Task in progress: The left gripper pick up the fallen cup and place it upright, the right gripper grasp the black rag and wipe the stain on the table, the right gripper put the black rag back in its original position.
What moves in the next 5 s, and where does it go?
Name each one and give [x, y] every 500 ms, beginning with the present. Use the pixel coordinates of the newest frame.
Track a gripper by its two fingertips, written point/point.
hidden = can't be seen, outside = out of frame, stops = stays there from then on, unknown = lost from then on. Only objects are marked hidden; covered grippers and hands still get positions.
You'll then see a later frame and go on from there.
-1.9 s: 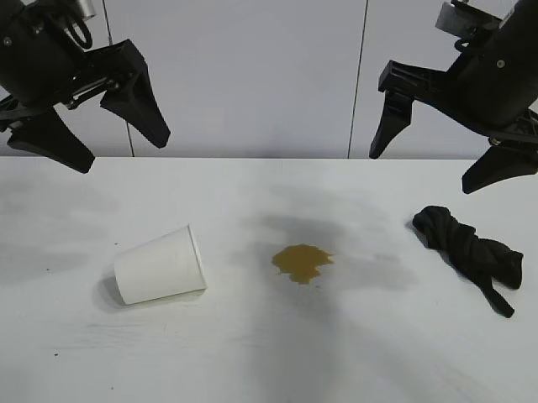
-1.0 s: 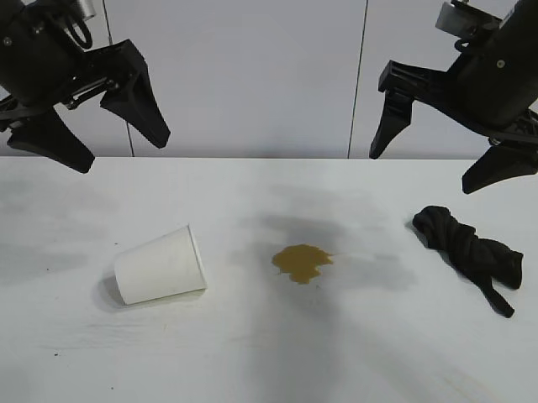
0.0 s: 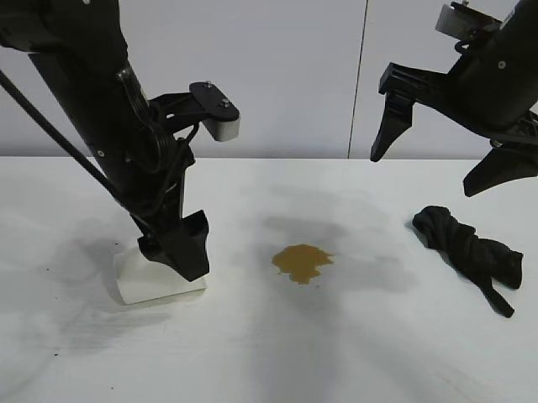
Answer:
white paper cup: [161, 266] [160, 266] [161, 270] [177, 200] [170, 176] [149, 187] [132, 219] [124, 235] [116, 249] stops
robot's left gripper: [182, 238]/[198, 278] [183, 270]/[197, 311] [188, 271]/[198, 299] [203, 193]/[216, 216] [197, 156]/[206, 170] [162, 151]/[166, 170] [148, 202]/[152, 220] [148, 225]/[151, 244] [147, 221]/[152, 248] [89, 155]/[117, 155] [93, 123]/[133, 104]

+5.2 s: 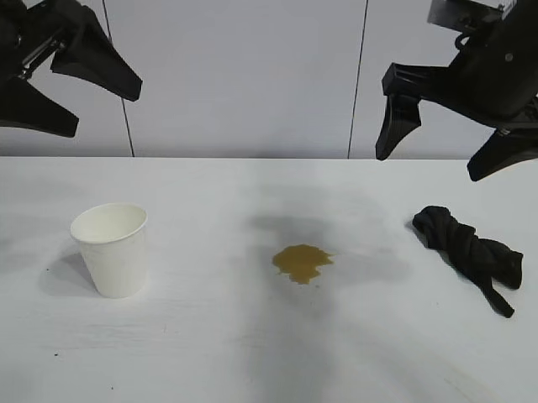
black rag: [470, 252] [470, 252] [470, 252] [468, 253] [405, 236] [309, 260] [337, 260] [349, 259] [301, 282] [305, 279] [304, 278]
robot's left gripper: [93, 133]/[134, 108] [74, 153]/[121, 125] [74, 156]/[120, 128] [74, 159]/[120, 131] [74, 159]/[120, 131] [74, 159]/[120, 131] [71, 161]/[118, 135] stops
robot's right gripper: [399, 164]/[458, 177] [416, 173]/[470, 175] [433, 244]/[480, 246] [460, 258]/[468, 258] [389, 198]/[397, 199] [297, 262]/[305, 262] [336, 261]/[344, 262] [337, 260]/[345, 260] [266, 288]/[274, 288] [378, 247]/[386, 248] [284, 279]/[292, 279]

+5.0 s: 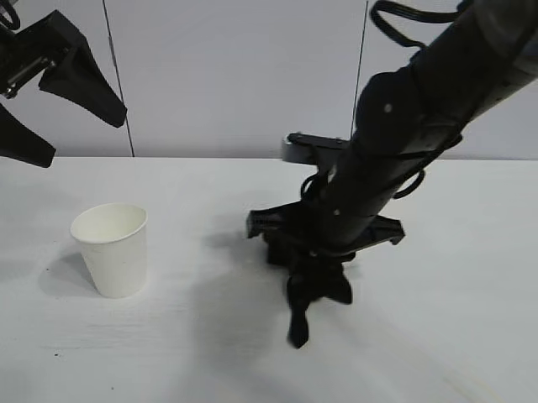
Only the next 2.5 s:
black rag: [308, 275] [318, 277] [373, 256] stops
robot's right gripper: [293, 275]/[301, 275] [318, 262]/[325, 262] [362, 253]/[411, 258] [396, 140]/[455, 155] [394, 145]/[453, 162] [390, 161]/[448, 178]

